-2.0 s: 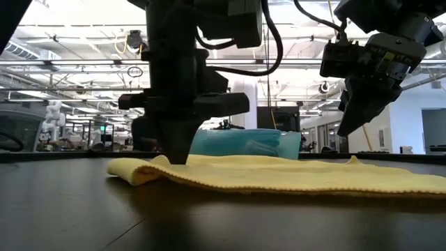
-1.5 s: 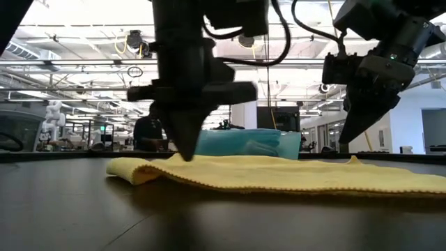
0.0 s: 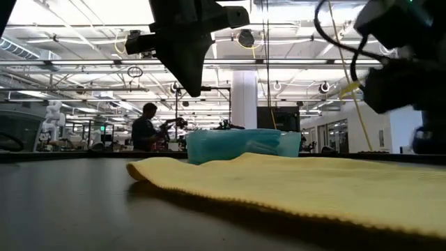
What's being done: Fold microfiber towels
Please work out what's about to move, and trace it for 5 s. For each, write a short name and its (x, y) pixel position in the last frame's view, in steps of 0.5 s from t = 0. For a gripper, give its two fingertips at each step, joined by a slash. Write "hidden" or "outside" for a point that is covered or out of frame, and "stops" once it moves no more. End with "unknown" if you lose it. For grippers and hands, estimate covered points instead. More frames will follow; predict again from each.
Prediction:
yellow microfiber towel: (314, 185) (314, 185) (314, 185) (314, 185) (315, 183) (322, 182) (329, 181) (334, 181) stops
robot's left gripper: (195, 97)/(196, 96) (195, 97)/(195, 97) (196, 99)/(197, 98) (144, 98)/(144, 98) (128, 94)/(129, 94) (131, 96)/(132, 96) (182, 109)/(183, 109) (209, 137)/(215, 136) (217, 157)/(226, 155) (233, 154)/(242, 150) (231, 155)/(239, 151)
robot's right gripper: outside (325, 140)/(325, 140) (265, 126)/(265, 126) (262, 158)/(262, 158) (271, 165)/(271, 165) (334, 164)/(334, 164) (311, 71)/(311, 71) (315, 43)/(315, 43) stops

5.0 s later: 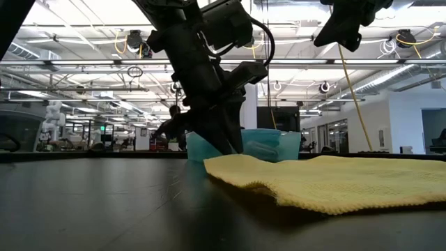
yellow microfiber towel: (334, 181) (334, 181) (332, 180) (332, 180) (332, 180) (332, 180) (326, 178) (315, 174) (296, 168) (281, 162) (274, 157)
robot's left gripper: (231, 155)/(239, 151) (236, 158)/(245, 154) (241, 154)/(243, 153) (234, 147)/(236, 146) (220, 152)/(226, 150) (226, 159)/(245, 152) (236, 164)/(250, 158) (240, 162)/(240, 162) (240, 143)/(240, 143) (238, 127)/(238, 127) (256, 102)/(256, 102)
robot's right gripper: (315, 44)/(315, 44) (315, 44)/(315, 44) (316, 45)/(316, 45) (316, 46)/(316, 46) (316, 46)/(316, 46) (316, 46)/(316, 46) (316, 46)/(316, 46) (316, 46)/(316, 46) (316, 46)/(316, 46) (316, 46)/(316, 46) (325, 74)/(325, 74)

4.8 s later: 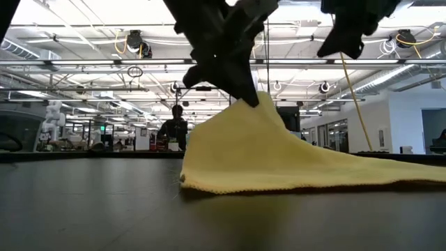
yellow microfiber towel: (272, 156) (275, 159) (278, 162) (280, 164) (280, 164) (281, 164) (288, 160) (295, 160) (285, 145) (299, 147) (311, 149)
robot's left gripper: (254, 105)/(254, 105) (259, 114)/(259, 114) (258, 114)/(258, 114) (253, 116)/(253, 116) (253, 116)/(253, 116) (251, 117)/(251, 117) (249, 120)/(250, 120) (243, 129)/(243, 129) (243, 93)/(243, 93) (246, 80)/(246, 80) (259, 115)/(259, 115)
robot's right gripper: (318, 54)/(318, 54) (330, 75)/(330, 75) (310, 124)/(305, 127) (295, 146)/(289, 149) (287, 157)/(282, 160) (289, 164)/(287, 165) (288, 129)/(288, 129) (337, 116)/(337, 116) (377, 104)/(377, 105) outside outside

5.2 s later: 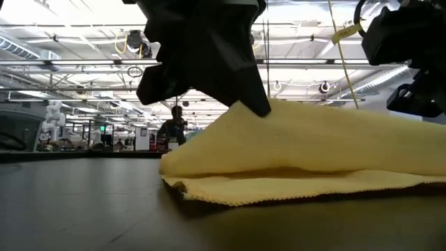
yellow microfiber towel: (311, 152) (314, 167) (314, 173) (313, 173) (312, 174) (307, 175) (293, 173) (279, 169) (272, 167) stops
robot's left gripper: (258, 116)/(261, 113) (257, 120)/(284, 96) (223, 146)/(251, 133) (215, 149)/(241, 138) (197, 155)/(221, 148) (199, 154)/(204, 153) (202, 155)/(203, 155) (215, 153)/(217, 152) (269, 131)/(269, 131) (279, 126)/(280, 126) (285, 161)/(285, 161)
robot's right gripper: outside outside outside outside (434, 141)/(432, 142) (438, 182)/(438, 182) (366, 175)/(366, 175) (293, 136)/(293, 136) (323, 136)/(323, 136) (332, 146)/(332, 146) (335, 148)/(335, 148)

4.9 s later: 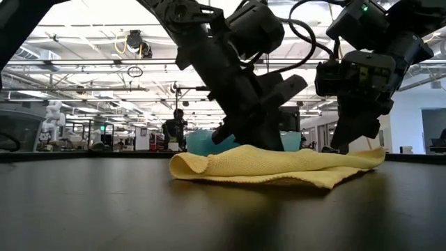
yellow microfiber towel: (272, 167) (279, 167) (300, 167) (300, 167) (300, 167) (301, 167) (303, 168) (312, 173) (314, 175) (323, 175) (326, 173)
robot's left gripper: (285, 159)/(285, 159) (283, 162)/(284, 162) (283, 163)/(284, 162) (282, 163)/(283, 163) (282, 163)/(283, 163) (282, 163)/(283, 163) (284, 157)/(284, 157) (274, 169)/(274, 169) (273, 163)/(274, 163) (275, 166)/(275, 166) (281, 150)/(281, 150)
robot's right gripper: (334, 147)/(334, 147) (365, 168)/(365, 168) (385, 146)/(385, 146) (359, 118)/(359, 118) (386, 149)/(386, 149) (382, 134)/(382, 134) (347, 150)/(347, 150) (341, 158)/(341, 158) (335, 147)/(335, 147) (309, 170)/(309, 170) (289, 141)/(289, 141)

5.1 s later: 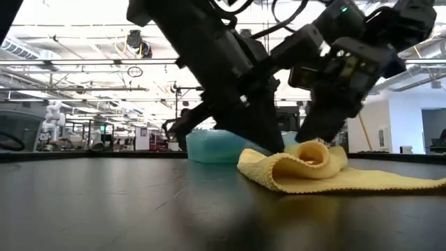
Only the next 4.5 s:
yellow microfiber towel: (325, 172) (325, 172) (325, 172) (333, 172) (339, 174) (347, 176) (356, 179) (353, 178) (339, 174) (330, 172)
robot's left gripper: (281, 150)/(282, 150) (295, 141)/(295, 141) (279, 154)/(279, 154) (328, 114)/(328, 113) (291, 142)/(291, 142) (276, 151)/(276, 151) (265, 170)/(265, 170) (300, 123)/(300, 123) (288, 138)/(288, 137) (289, 168)/(289, 168)
robot's right gripper: (296, 140)/(296, 140) (301, 137)/(301, 137) (302, 94)/(302, 94) (308, 90)/(308, 90) (327, 92)/(327, 92) (395, 179)/(395, 179) outside (445, 172)/(445, 172) (360, 175)/(360, 175) (370, 152)/(370, 152)

